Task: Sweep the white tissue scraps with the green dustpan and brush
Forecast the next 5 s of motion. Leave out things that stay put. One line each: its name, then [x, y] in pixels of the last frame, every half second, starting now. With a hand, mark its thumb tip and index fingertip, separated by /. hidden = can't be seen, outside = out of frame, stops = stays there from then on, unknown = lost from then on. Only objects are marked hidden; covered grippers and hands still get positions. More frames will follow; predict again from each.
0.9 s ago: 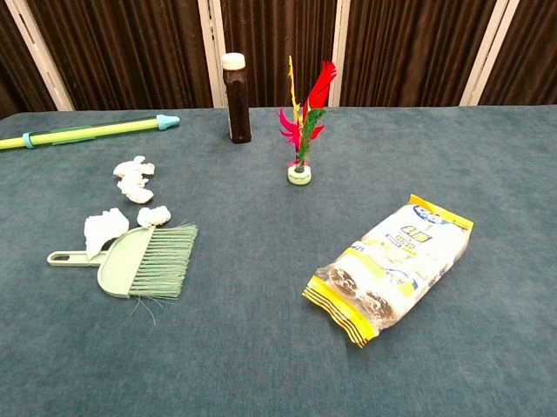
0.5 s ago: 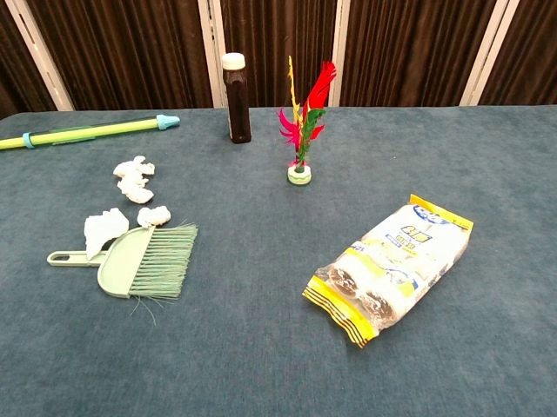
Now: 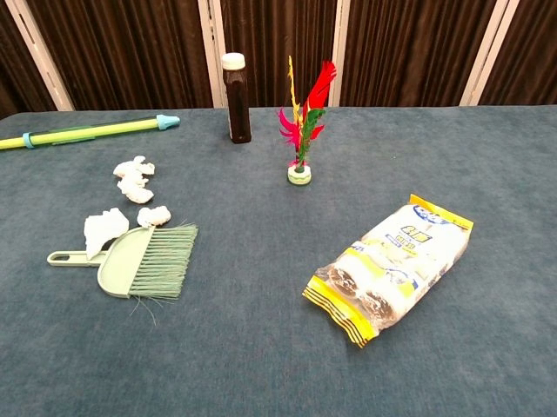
green hand brush: [132, 262] [132, 262] [132, 262] [132, 262] [133, 262] [135, 248] [158, 222] [153, 204] [75, 191] [23, 150] [113, 144]
large white tissue scrap: [105, 231] [105, 231] [105, 231] [106, 231] [112, 231] [112, 232] [112, 232] [112, 232] [79, 232] [35, 225] [37, 222]
crumpled white tissue scrap: [136, 190] [136, 190] [136, 190] [136, 190] [136, 190] [136, 190] [136, 190] [136, 190] hidden [60, 192] [61, 192]
small white tissue wad: [154, 216] [154, 216] [154, 216] [154, 216] [154, 216] [154, 216] hidden hidden hidden [37, 207] [38, 206]
left robot hand: outside [5, 245]/[23, 222] [39, 262]/[54, 240] [71, 268]/[83, 248] [81, 271]/[90, 253] [73, 231]/[82, 213] [101, 196]/[111, 179] [98, 173]/[109, 157] [68, 169]/[80, 156] outside [80, 120]/[86, 107]

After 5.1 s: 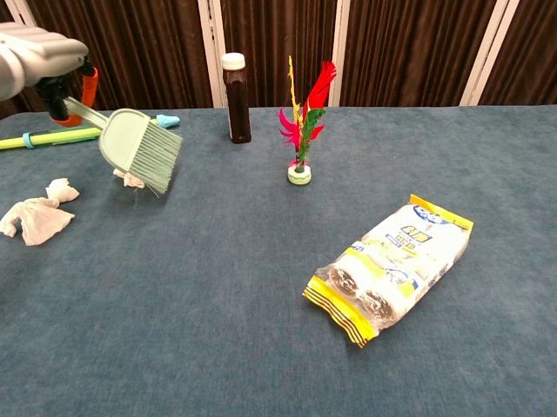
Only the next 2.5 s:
green hand brush: [133, 146] [124, 162] [22, 163] [21, 157] [119, 215] [141, 291]
ragged white tissue scrap: [134, 171] hidden [54, 184] [29, 192] stops
crumpled white tissue scrap: [61, 192] [61, 192] [31, 195] [16, 198] stops
small white tissue wad: [38, 206] [38, 206] [30, 206] [16, 208] stops
left robot hand: [80, 120]/[86, 107] [78, 149]/[83, 135] outside outside [70, 202]/[82, 184] [14, 211]/[65, 174]

